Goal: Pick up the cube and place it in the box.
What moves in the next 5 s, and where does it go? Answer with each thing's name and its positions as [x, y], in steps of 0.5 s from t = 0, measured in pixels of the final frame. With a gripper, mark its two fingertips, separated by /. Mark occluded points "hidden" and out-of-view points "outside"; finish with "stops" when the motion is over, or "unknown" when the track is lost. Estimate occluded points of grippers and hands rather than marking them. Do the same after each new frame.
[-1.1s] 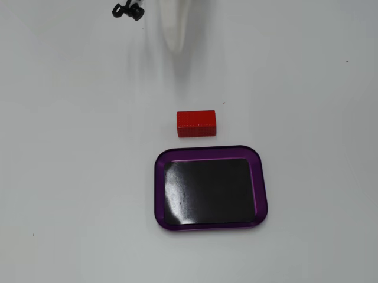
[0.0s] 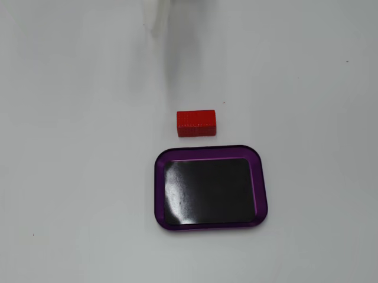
red rectangular block: [196, 124] [196, 124] [196, 124] [197, 124] [196, 118] [196, 113] [199, 130] [199, 176] [200, 199] stops
white robot gripper: [148, 29]/[157, 37] [148, 87]/[157, 73] [213, 133]/[211, 110] [195, 141]/[195, 116] [189, 134]/[189, 112] [190, 129]/[190, 112] [191, 146]/[192, 130] [193, 189]/[193, 168] [193, 187]/[193, 160] [190, 121]/[191, 103] [180, 16]/[183, 22]

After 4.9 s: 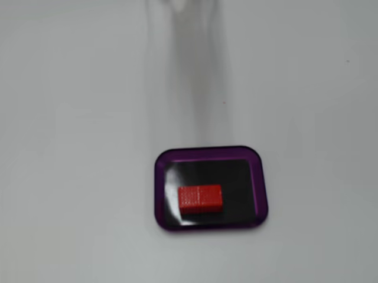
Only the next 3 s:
white robot gripper: [179, 11]/[182, 13] [183, 38]/[186, 53] [185, 45]/[190, 50] stops

